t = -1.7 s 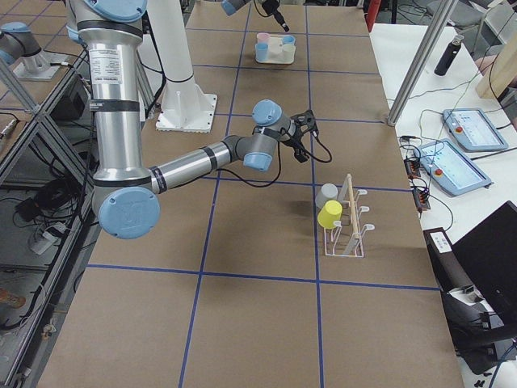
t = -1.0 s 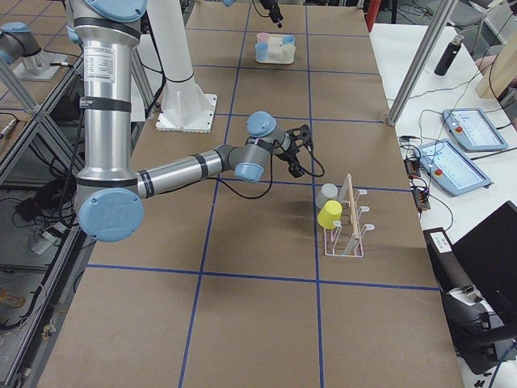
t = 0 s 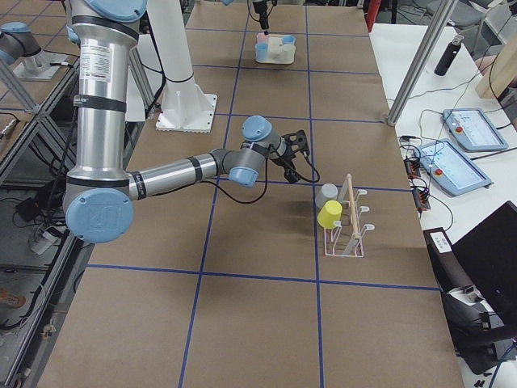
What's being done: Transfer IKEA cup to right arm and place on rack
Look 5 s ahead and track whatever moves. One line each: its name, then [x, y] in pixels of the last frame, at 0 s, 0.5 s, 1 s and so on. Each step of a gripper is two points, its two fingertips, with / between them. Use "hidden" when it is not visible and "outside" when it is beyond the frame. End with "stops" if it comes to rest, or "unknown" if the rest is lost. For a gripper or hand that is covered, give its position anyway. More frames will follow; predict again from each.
pink cup: [263, 40] [262, 40] [261, 39] [271, 22] [280, 21] [287, 24] [287, 31] [286, 38] [286, 46] [286, 50] [286, 52]
robot's left gripper: [268, 28]/[267, 34] [265, 33]/[264, 36] [263, 33]/[263, 33] [272, 15]/[272, 15] [279, 15]/[279, 15] [289, 20]/[290, 20] [291, 39]/[292, 39] [284, 45]/[284, 44] [282, 50]/[282, 50] [283, 56]/[284, 56] [284, 57]/[284, 57]
robot's right gripper: [294, 158]/[298, 179] [294, 159]/[298, 180] [294, 158]/[298, 179] [295, 156]/[299, 177] [297, 150]/[301, 171] [300, 130]/[299, 153] [301, 92]/[295, 115] [299, 65]/[288, 86] [296, 53]/[284, 73] stops

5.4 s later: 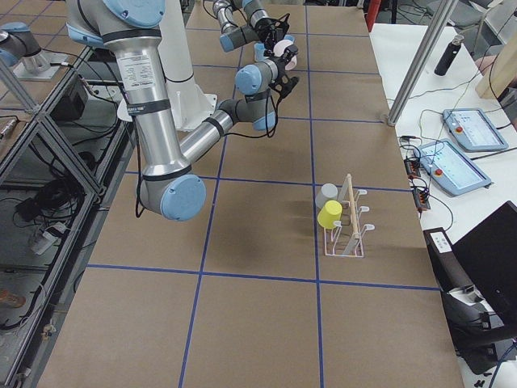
pink cup: [286, 53] [285, 53] [289, 61] [303, 88] [317, 116] [329, 145] [334, 181] [338, 205] [339, 214] [341, 223] [342, 225]
robot's left gripper: [282, 58]/[282, 57] [281, 58]/[281, 58] [280, 58]/[282, 54] [278, 61]/[286, 43] [280, 66]/[287, 50] [281, 72]/[288, 59] [281, 76]/[289, 64] stops
robot's right gripper: [296, 52]/[283, 70] [296, 53]/[285, 68] [296, 54]/[286, 66] [301, 58]/[293, 72] [322, 93]/[318, 110] [335, 140]/[333, 158] [341, 180]/[340, 198] [347, 198]/[345, 216] [349, 207]/[347, 224] [348, 214]/[346, 231] [349, 220]/[347, 238]

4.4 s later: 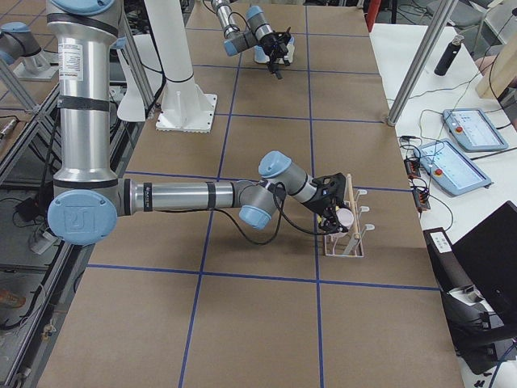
pink cup: [341, 222] [342, 224] [343, 227] [344, 226] [344, 225] [339, 229] [334, 234] stops
robot's left gripper: [281, 77]/[288, 65] [281, 77]/[288, 65] [281, 77]/[288, 65] [281, 77]/[289, 65] [282, 78]/[289, 66] [282, 78]/[289, 66] [283, 76]/[290, 64] [301, 60]/[304, 50] [320, 38]/[321, 35] [322, 22]/[321, 28] [307, 22]/[304, 29]
robot's right gripper: [348, 213]/[346, 230] [349, 219]/[347, 237] [350, 220]/[348, 238] [354, 214]/[352, 232] [352, 216]/[350, 233] [351, 215]/[348, 232] [347, 212]/[344, 235] [346, 201]/[344, 224] [340, 179]/[341, 202] [329, 170]/[331, 191] [323, 167]/[326, 188]

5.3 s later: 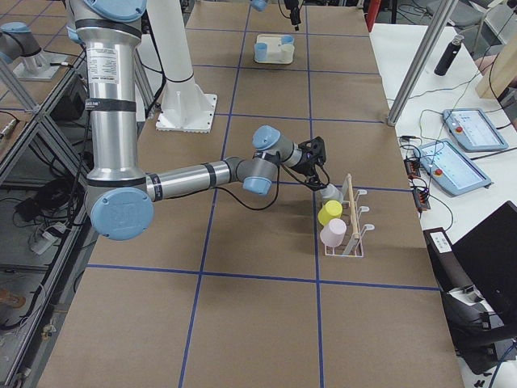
light blue cup: [288, 43] [286, 43] [284, 43] [286, 38] [295, 28] [302, 21] [305, 31] [305, 34] [300, 30] [295, 34] [288, 35]
robot's left gripper: [300, 23]/[298, 30] [294, 30]/[292, 36] [288, 38]/[287, 41] [287, 31]/[287, 31] [293, 21]/[293, 21] [300, 20]/[300, 20] [302, 39]/[303, 39] [305, 37]/[305, 36] [297, 36]/[297, 35] [291, 40]/[291, 40] [282, 41]/[282, 41]
robot's right gripper: [322, 166]/[324, 187] [321, 166]/[323, 187] [320, 166]/[322, 187] [319, 165]/[321, 185] [317, 158]/[319, 179] [308, 123]/[306, 144] [296, 74]/[290, 96] [288, 41]/[280, 62] [289, 35]/[281, 56] stops

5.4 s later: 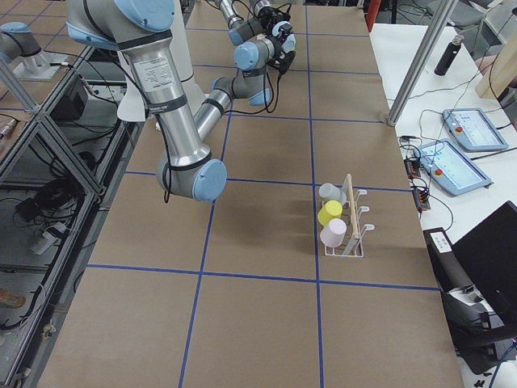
light blue cup: [284, 36] [282, 35] [281, 35] [280, 35] [293, 46] [318, 72] [354, 115] [384, 153] [379, 168] [374, 183] [369, 192]
robot's left gripper: [281, 41]/[281, 41] [279, 42]/[279, 41] [278, 41]/[278, 41] [276, 43]/[279, 37] [275, 46]/[284, 26] [284, 48]/[289, 31] [293, 53]/[297, 38] [297, 58]/[300, 46] stops
robot's right gripper: [291, 32]/[281, 53] [291, 33]/[281, 52] [291, 34]/[282, 52] [291, 35]/[282, 48] [294, 35]/[286, 49] [323, 60]/[316, 76] [359, 101]/[355, 117] [397, 147]/[394, 161] [395, 166]/[392, 180] [385, 177]/[382, 191] [377, 178]/[374, 192]

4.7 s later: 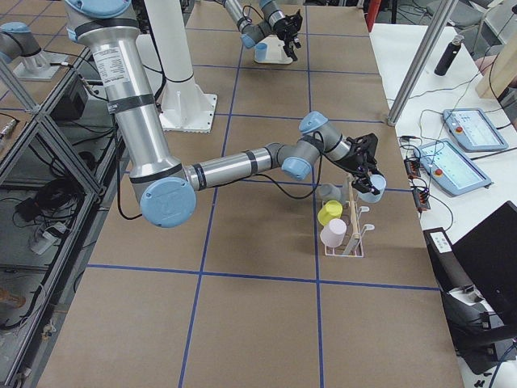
light blue cup: [372, 188] [367, 194] [362, 199] stops
robot's left gripper: [297, 59]/[300, 47] [297, 59]/[300, 47] [298, 57]/[300, 47] [306, 42]/[307, 37] [312, 23]/[310, 24] [298, 36]/[296, 40] [290, 44]/[288, 48] [289, 46]/[289, 47] [296, 45]/[296, 45] [303, 51]/[303, 51] [298, 59]/[298, 58]
robot's right gripper: [381, 179]/[378, 193] [375, 179]/[373, 193] [371, 174]/[367, 194] [358, 163]/[356, 183] [348, 158]/[346, 177] [339, 150]/[338, 169] [335, 147]/[334, 167] [334, 145]/[333, 165] [329, 133]/[327, 153] [314, 103]/[311, 125] [305, 72]/[299, 95]

